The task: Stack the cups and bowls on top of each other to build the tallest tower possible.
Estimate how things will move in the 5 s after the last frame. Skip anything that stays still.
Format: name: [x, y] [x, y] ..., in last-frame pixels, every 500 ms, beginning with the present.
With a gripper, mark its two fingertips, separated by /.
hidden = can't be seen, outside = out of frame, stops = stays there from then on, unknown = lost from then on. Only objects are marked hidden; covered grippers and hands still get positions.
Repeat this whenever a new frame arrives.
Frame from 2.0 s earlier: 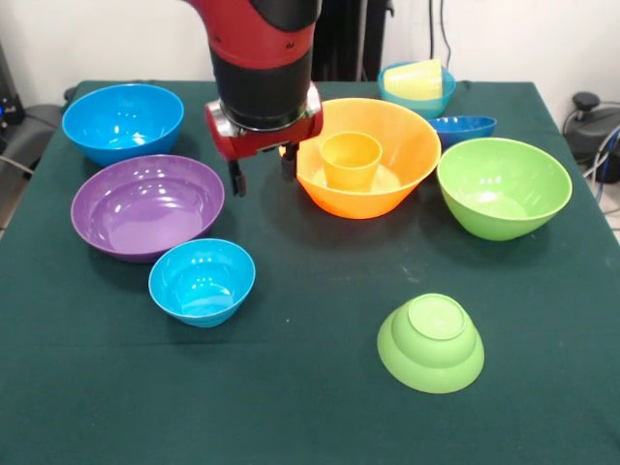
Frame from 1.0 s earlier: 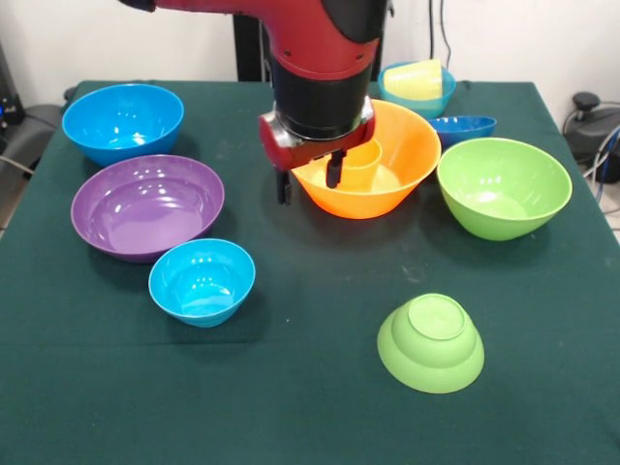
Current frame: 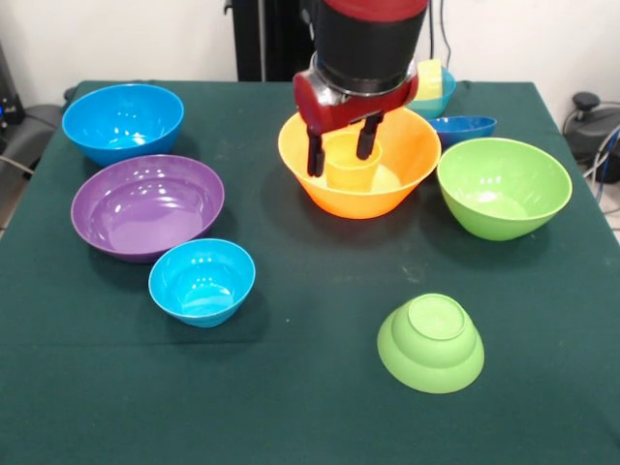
gripper: [359, 163]/[324, 176] [373, 133]/[340, 146] [385, 132]/[354, 146] [395, 129]/[366, 142] [409, 118]/[382, 131] [431, 131]/[404, 144] [444, 139]/[416, 152] [459, 145]/[431, 159] [482, 155]/[455, 170] [486, 166]/[460, 181] [487, 167]/[461, 182]

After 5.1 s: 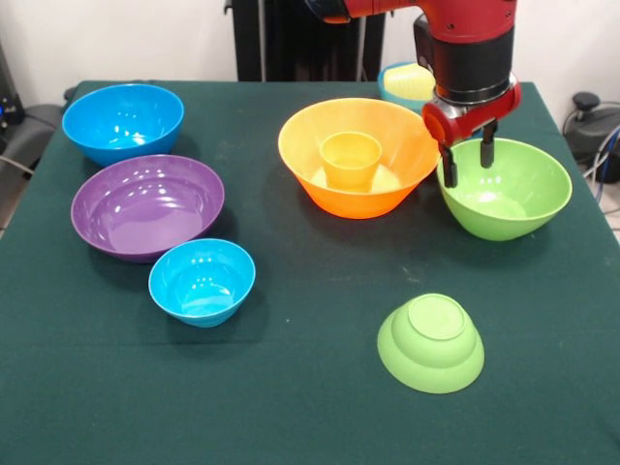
gripper: [487, 167]/[461, 182] [487, 167]/[461, 182] [486, 174]/[460, 189] [483, 182]/[457, 197] [483, 178]/[457, 193] [494, 169]/[468, 184] [494, 169]/[467, 184] [493, 176]/[466, 192] [490, 184]/[462, 199] [474, 197]/[444, 211] [474, 205]/[444, 219]

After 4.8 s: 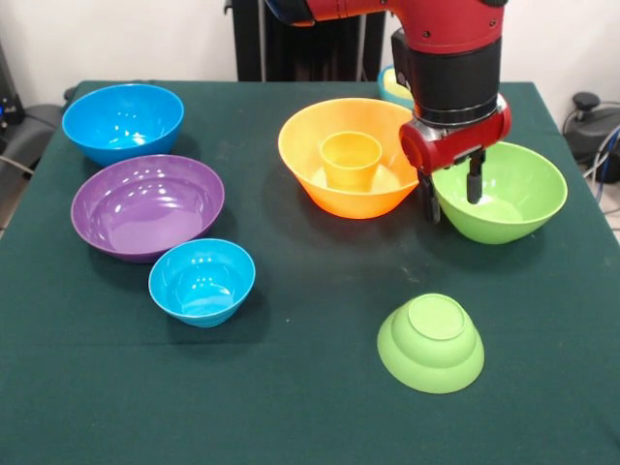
large green bowl: [499, 192] [499, 192] [499, 192] [510, 191] [513, 191] [515, 190] [518, 188] [530, 189] [541, 181] [546, 167] [550, 143]
gripper: [474, 203]/[443, 217] [482, 205]/[453, 220] [489, 205]/[461, 221] [483, 210]/[468, 218] [475, 214]/[475, 214] [474, 211]/[474, 211] [474, 205]/[474, 205] [492, 202]/[492, 202] [497, 192]/[497, 192] [501, 178]/[501, 178] [506, 157]/[506, 157]

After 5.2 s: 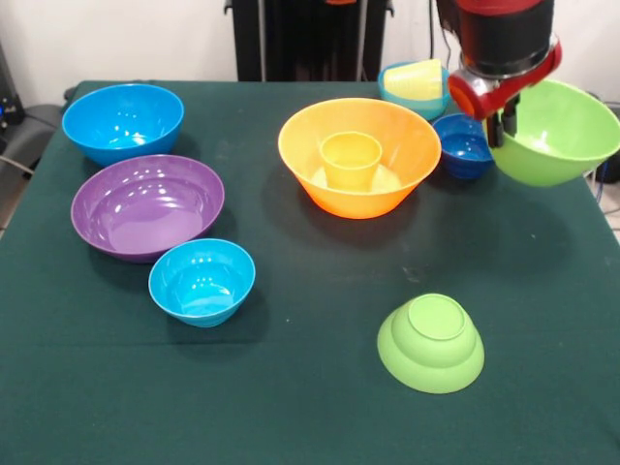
large green bowl: [552, 132] [553, 107] [554, 107] [548, 113] [537, 114] [507, 119] [460, 130] [431, 123] [426, 103] [418, 91] [406, 89]
gripper: [508, 141]/[508, 141] [509, 110]/[509, 110] [510, 112]/[510, 112] [499, 115]/[499, 115] [485, 114]/[485, 114] [448, 121]/[448, 121] [399, 132]/[399, 132] [370, 126]/[370, 126] [363, 104]/[363, 104] [359, 89]/[359, 89] [348, 90]/[348, 90]

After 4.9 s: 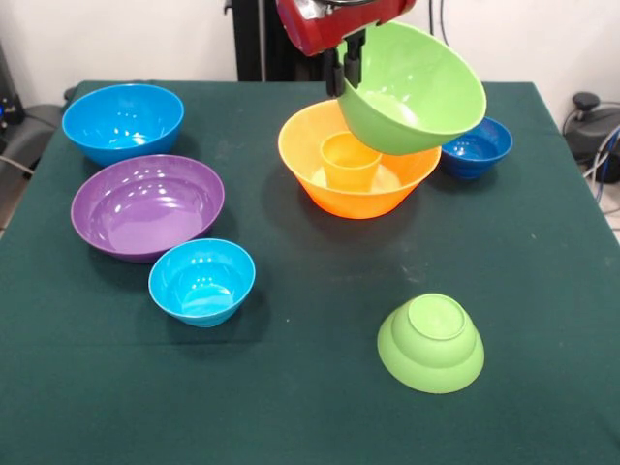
large green bowl: [409, 87] [394, 94] [382, 105] [379, 111] [376, 99] [370, 99] [366, 101] [365, 101] [364, 100] [363, 98] [363, 93]
gripper: [350, 89]/[350, 89] [336, 95]/[336, 95] [321, 107]/[321, 107] [319, 114]/[319, 114] [316, 103]/[316, 103] [308, 102]/[308, 102] [306, 103]/[306, 103] [305, 103]/[305, 103] [304, 102]/[304, 102] [303, 100]/[303, 100] [303, 96]/[303, 96]

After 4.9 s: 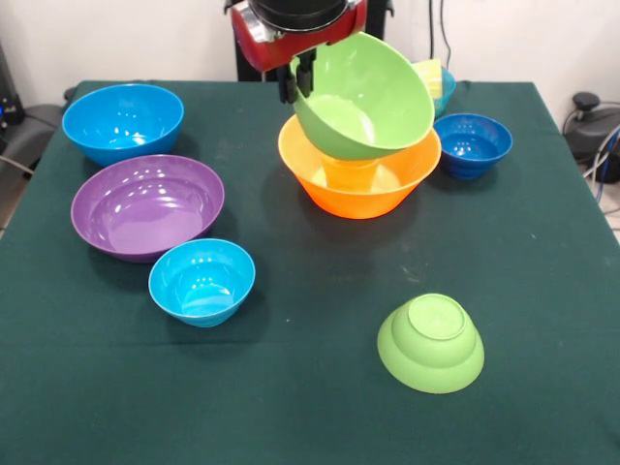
large green bowl: [361, 95] [369, 86] [379, 76] [373, 83] [370, 107] [374, 114] [384, 113] [389, 115] [392, 119] [393, 114] [392, 103]
gripper: [301, 97]/[301, 97] [310, 92]/[310, 92] [321, 85]/[321, 85] [318, 87]/[318, 87] [308, 114]/[308, 114] [312, 120]/[312, 120] [324, 118]/[324, 118] [329, 122]/[329, 122] [333, 129]/[333, 129] [335, 128]/[335, 128] [335, 117]/[335, 117]

